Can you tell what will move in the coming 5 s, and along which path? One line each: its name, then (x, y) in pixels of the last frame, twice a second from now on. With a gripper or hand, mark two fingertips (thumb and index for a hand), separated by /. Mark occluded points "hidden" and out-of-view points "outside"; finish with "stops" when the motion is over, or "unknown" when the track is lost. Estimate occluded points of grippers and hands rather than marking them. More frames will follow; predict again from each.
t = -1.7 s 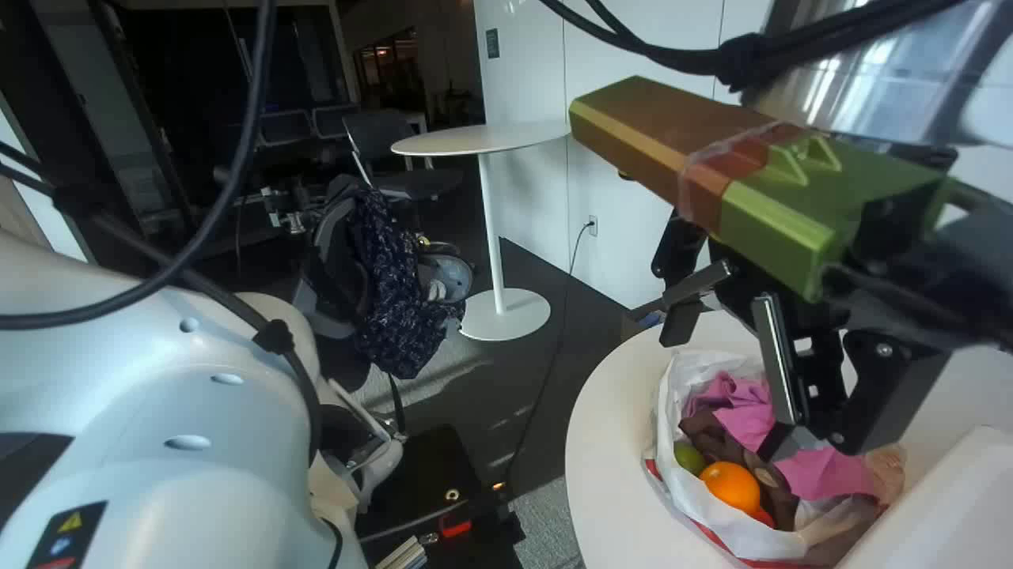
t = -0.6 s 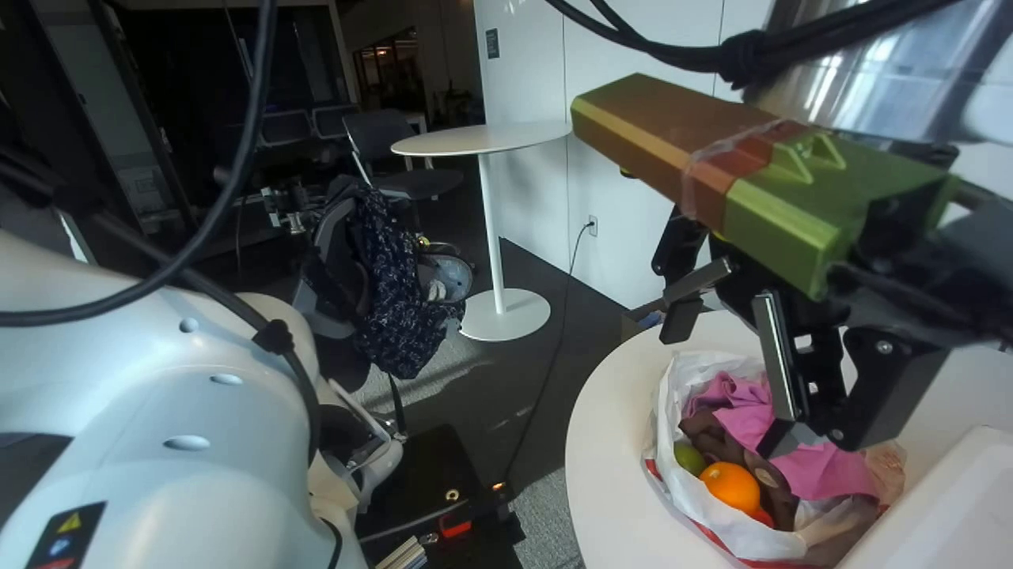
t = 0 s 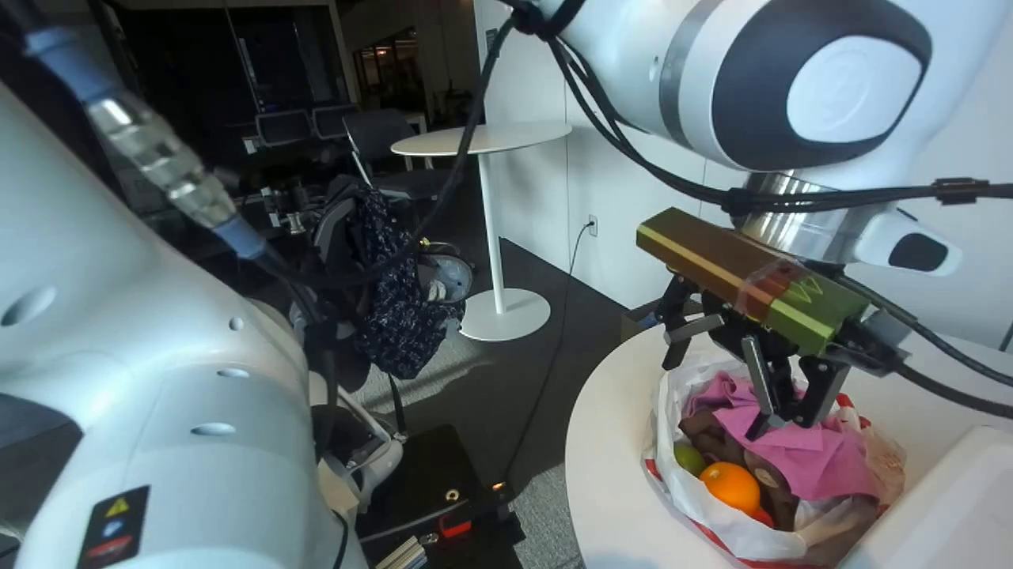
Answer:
pink cloth: (782, 438) (782, 438) (782, 438) (782, 438) (785, 441) (790, 443) (796, 432) (833, 400) (930, 376) (993, 375) (988, 420)
operator's hand: outside outside outside outside outside outside (85, 247)/(63, 277) outside outside (38, 376)/(60, 401) outside
gripper: (754, 436)/(675, 373) (778, 427)/(705, 388) (782, 398)/(720, 364) (795, 413)/(736, 379) (782, 423)/(736, 395) (763, 416)/(750, 408) (756, 393)/(746, 387) (822, 339)/(811, 333) outside/(997, 267) outside outside

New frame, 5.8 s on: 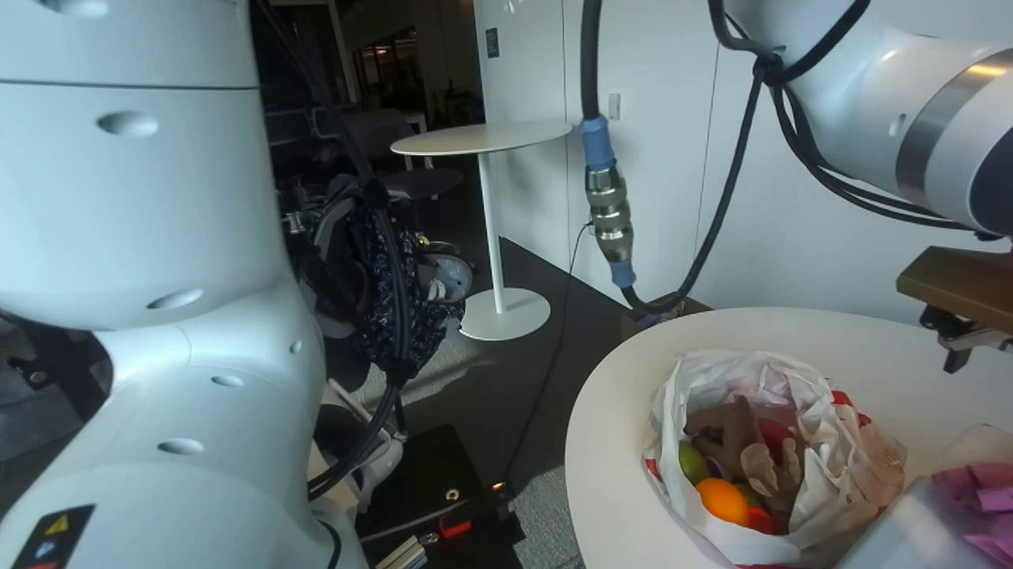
brown plush toy: (747, 450) (747, 450) (747, 450) (747, 451) (747, 453) (749, 453) (758, 436) (809, 353) (978, 288) hidden hidden
operator's hand: outside outside outside outside outside outside (123, 253)/(104, 280) outside (19, 348)/(41, 384) (67, 406)/(79, 423) (71, 420)/(76, 439)
gripper: outside/(961, 375) (828, 412)/(746, 370) (754, 434)/(684, 405) (746, 426)/(683, 405) (770, 445)/(706, 431) (762, 456)/(723, 449) (744, 434)/(732, 430) (799, 335)/(786, 331) outside/(998, 291) outside outside

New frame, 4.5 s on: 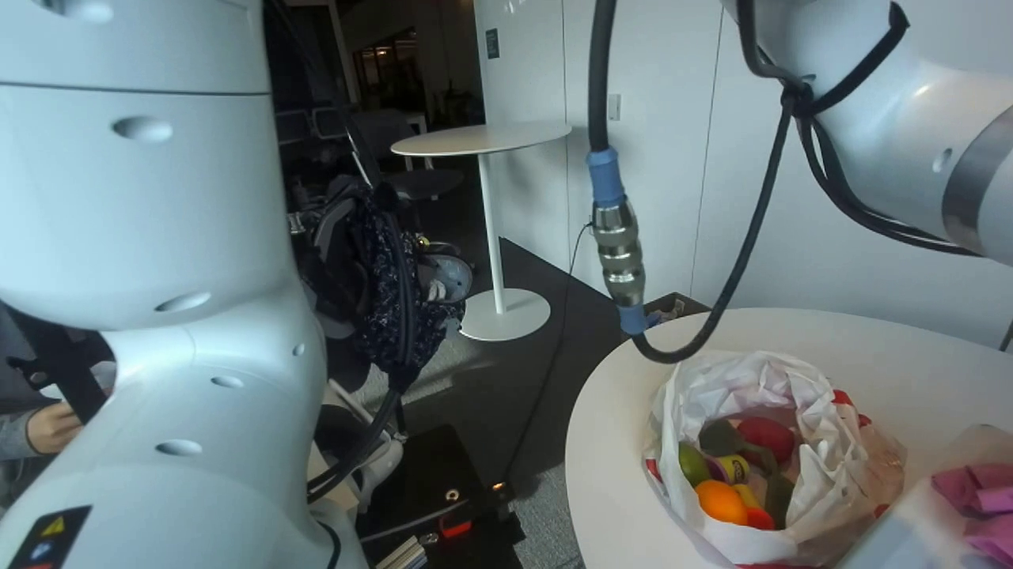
operator's hand: (66, 405)/(79, 422) (71, 419)/(76, 438) (48, 359)/(66, 380) (24, 294)/(54, 315) outside outside outside outside outside outside outside
gripper: outside outside outside outside outside/(902, 376) (824, 443)/(746, 403) (767, 482)/(700, 441) (760, 510)/(695, 467) (761, 527)/(707, 488) (762, 510)/(723, 482) (775, 511)/(713, 462)

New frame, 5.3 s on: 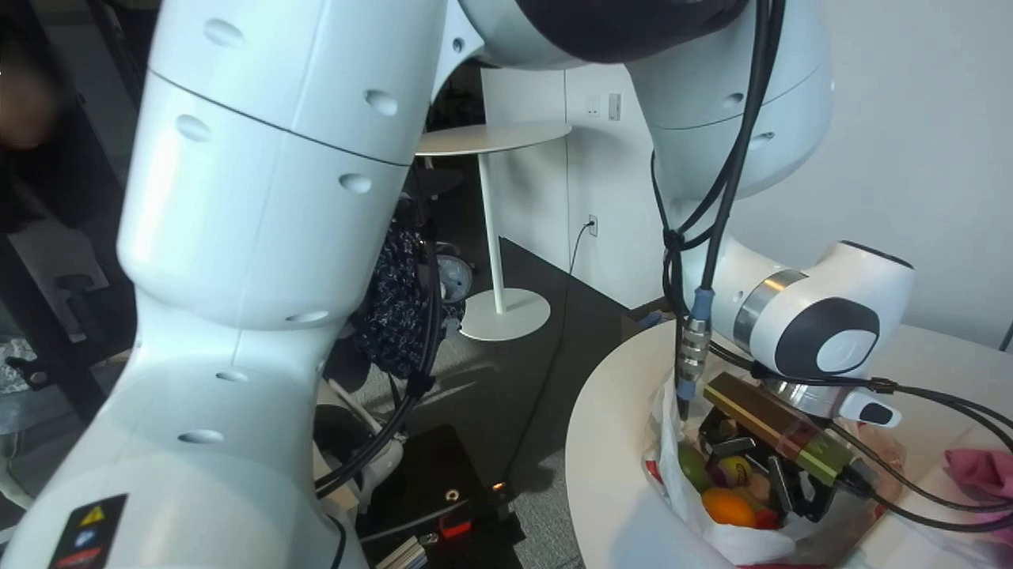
orange: (728, 511) (729, 510) (755, 480) (855, 419) hidden hidden hidden hidden hidden hidden hidden
operator's hand: outside outside (89, 261)/(54, 292) outside (75, 373)/(93, 391) outside (19, 269)/(48, 284) outside outside outside outside
gripper: (774, 523)/(711, 472) (759, 540)/(709, 496) (765, 500)/(718, 461) (882, 428)/(819, 385) outside/(994, 445) outside outside/(1004, 459) outside/(980, 456) (948, 453)/(844, 426) (751, 428)/(684, 403) (781, 484)/(712, 450)

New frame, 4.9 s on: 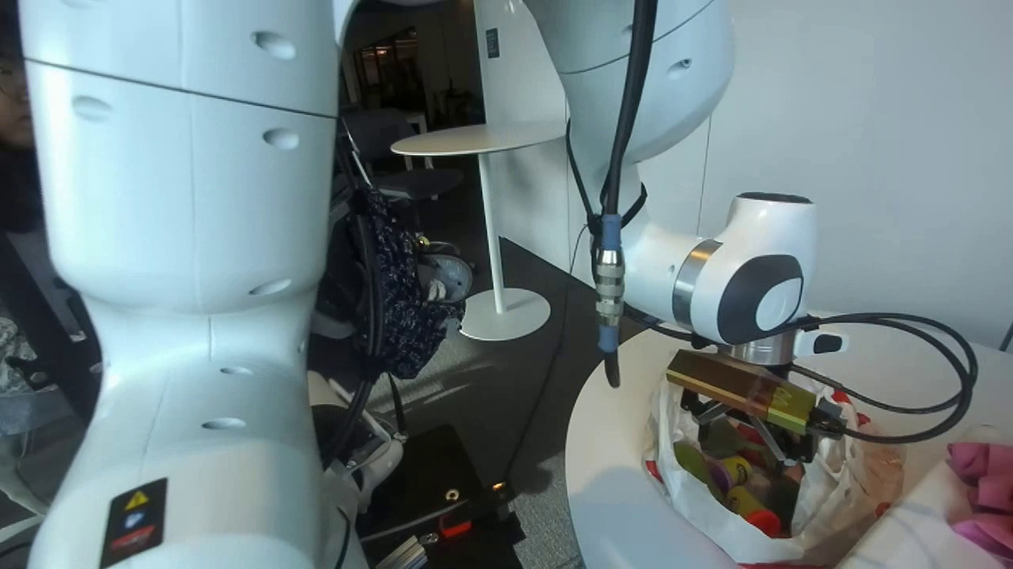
yellow tub with orange-red lid: (753, 511) (753, 505) (752, 499) (751, 495) (750, 483) (790, 438) (842, 401) hidden hidden hidden hidden
operator's hand: outside outside outside outside outside (95, 245)/(68, 272) outside (39, 397)/(66, 412) outside outside outside
gripper: (773, 470)/(704, 439) (795, 511)/(727, 474) (802, 533)/(736, 490) (776, 531)/(722, 491) (770, 517)/(730, 488) (794, 442)/(751, 416) (962, 434)/(895, 396) outside outside outside (924, 426)/(828, 379)

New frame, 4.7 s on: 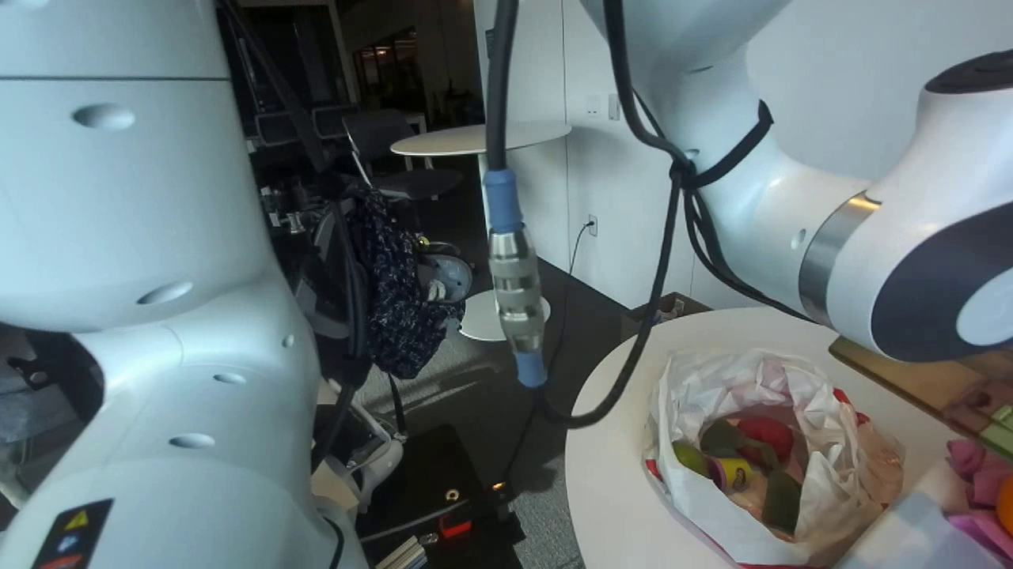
green fruit: (689, 463) (689, 463) (689, 463) (689, 463) (689, 463) (692, 460) (695, 458) (696, 456) (696, 454) (698, 454) (702, 441)
gripper: outside/(977, 420) (818, 412)/(743, 377) (789, 461)/(716, 430) (748, 473)/(682, 447) (735, 479)/(673, 457) (752, 468)/(690, 452) (774, 475)/(710, 456) (748, 472)/(692, 440) (742, 472)/(690, 437) (774, 488)/(722, 450) (766, 492)/(734, 466)

